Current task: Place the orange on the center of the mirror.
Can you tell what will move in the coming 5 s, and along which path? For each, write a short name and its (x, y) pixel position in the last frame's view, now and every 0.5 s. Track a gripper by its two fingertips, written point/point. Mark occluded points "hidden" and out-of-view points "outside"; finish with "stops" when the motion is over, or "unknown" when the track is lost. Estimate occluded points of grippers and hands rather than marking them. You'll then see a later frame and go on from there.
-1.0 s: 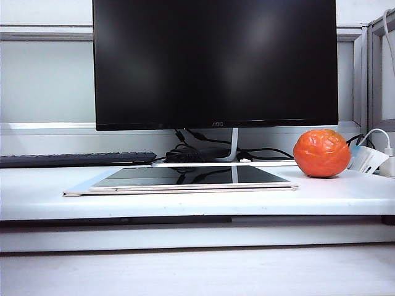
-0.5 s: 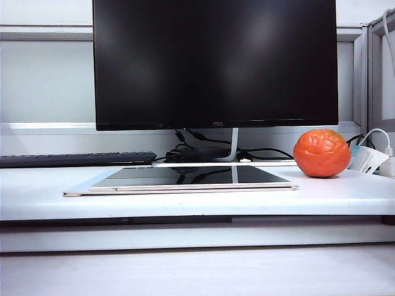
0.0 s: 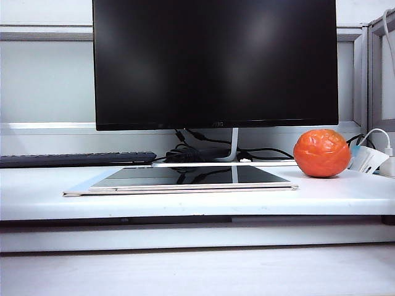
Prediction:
orange: (322, 154) (322, 154) (322, 154) (322, 154) (316, 150) (277, 129) (238, 108) (191, 130) (198, 143) (196, 149) (196, 149)
robot's left gripper: outside outside outside (8, 91)/(8, 91) (27, 83)/(27, 83) (27, 83)/(27, 83) outside outside stops
robot's right gripper: outside outside outside (318, 58)/(358, 70) (286, 132)/(326, 137) (293, 156)/(326, 159) (214, 109)/(242, 120) (162, 128)/(193, 137) (168, 147)/(200, 155) (163, 152)/(199, 161) (158, 126)/(197, 138)

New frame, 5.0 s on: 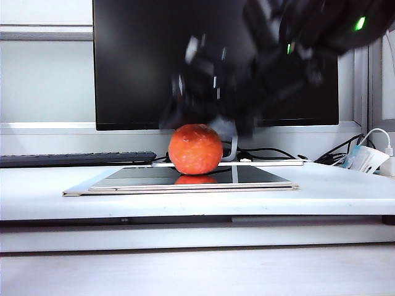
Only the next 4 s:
robot's right gripper: (158, 127)/(197, 139) outside outside outside outside outside outside stops

